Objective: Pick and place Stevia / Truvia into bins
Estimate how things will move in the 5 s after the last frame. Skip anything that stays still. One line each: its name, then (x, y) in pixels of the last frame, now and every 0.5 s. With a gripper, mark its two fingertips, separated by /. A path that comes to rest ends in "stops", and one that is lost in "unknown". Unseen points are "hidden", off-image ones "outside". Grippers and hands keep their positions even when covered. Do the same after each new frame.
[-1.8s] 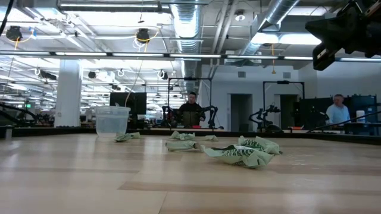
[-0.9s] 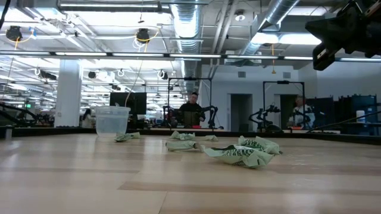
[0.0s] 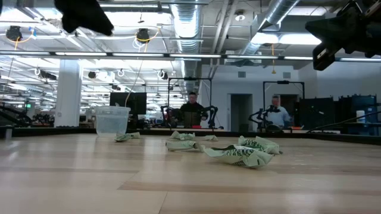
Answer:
green sweetener packet: (124, 137) (124, 137) (124, 137) (124, 137) (123, 137) (121, 137) (120, 137) (116, 137) (116, 137) (120, 137) (101, 83)
robot's left gripper: (112, 35)/(113, 31) (128, 86)/(131, 85) (123, 125)/(125, 125) (125, 128)/(128, 128) (125, 129)/(128, 129) (123, 141)/(128, 142) (122, 139)/(129, 141) (110, 129)/(116, 134) (108, 139)/(115, 142) (116, 140)/(118, 141) (120, 109)/(120, 109)

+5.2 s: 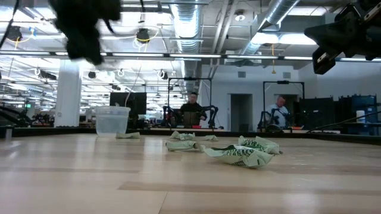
robot's left gripper: (98, 63)/(98, 63) outside outside outside outside (158, 27)/(155, 18) (174, 118)/(173, 115) (183, 137)/(181, 136) (173, 143)/(170, 144) (180, 139)/(174, 135) (183, 144)/(179, 142)
robot's right gripper: (306, 32)/(306, 32) (306, 32)/(306, 32) (306, 32)/(306, 32) (306, 32)/(306, 32) (306, 33)/(306, 33) (305, 34)/(305, 34) (305, 37)/(305, 37) (305, 38)/(305, 38) stops

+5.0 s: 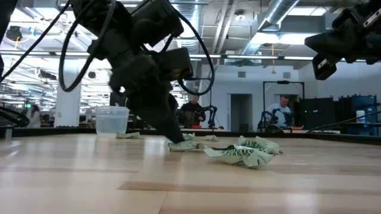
robot's left gripper: (183, 144)/(179, 142) (193, 141)/(189, 148) (199, 141)/(181, 150) (195, 145)/(188, 148) (186, 122)/(186, 122) (62, 17)/(62, 17) outside outside outside outside outside
robot's right gripper: (305, 41)/(305, 41) (305, 43)/(305, 43) (305, 44)/(305, 44) (305, 44)/(305, 44) (305, 44)/(305, 44) (305, 45)/(305, 45) (305, 47)/(305, 47) (305, 48)/(305, 48) stops

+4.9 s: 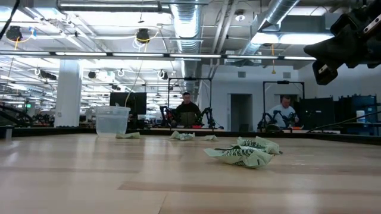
green sweetener packet: (240, 156) (240, 156) (240, 156) (240, 156) (240, 156) (240, 157) (221, 137) (139, 65) hidden hidden hidden
robot's left gripper: outside (199, 56)/(190, 50) (225, 96)/(213, 92) (240, 109)/(217, 110) (243, 146)/(224, 153) (239, 160)/(227, 169) (221, 164)/(220, 164) (91, 46)/(91, 46) outside outside outside

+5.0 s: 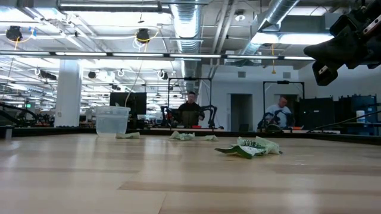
robot's left gripper: outside outside outside outside (154, 52)/(154, 52) (126, 31)/(126, 31) (124, 35)/(124, 35) (121, 41)/(121, 41) (119, 45)/(119, 45) (112, 57)/(112, 57) (112, 58)/(112, 58)
robot's right gripper: (305, 52)/(305, 52) (305, 52)/(305, 52) (305, 52)/(305, 52) (304, 41)/(304, 41) (308, 3)/(308, 3) (278, 28)/(278, 28) (242, 67)/(242, 67) (212, 90)/(212, 90) (205, 117)/(210, 122) (206, 134)/(211, 136) (208, 141)/(213, 142)

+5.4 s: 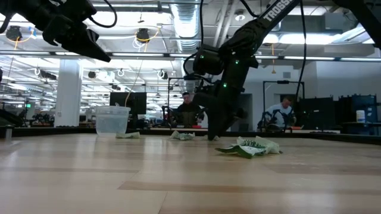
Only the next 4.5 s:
green sweetener packet: (209, 138) (208, 137) (207, 137) (207, 137) (210, 137) (211, 105) (192, 44) hidden hidden (149, 14)
robot's left gripper: (110, 60)/(110, 60) (110, 60)/(110, 60) (110, 60)/(110, 60) (110, 60)/(110, 60) (110, 60)/(110, 60) (111, 58)/(111, 58) (111, 58)/(111, 58) (96, 65)/(96, 65) (92, 71)/(92, 71) (93, 71)/(93, 71)
robot's right gripper: (209, 141)/(213, 142) (210, 142)/(210, 142) (210, 142)/(210, 142) (211, 142)/(211, 142) (213, 142)/(213, 142) (217, 117)/(217, 117) (200, 52)/(200, 52) outside outside outside

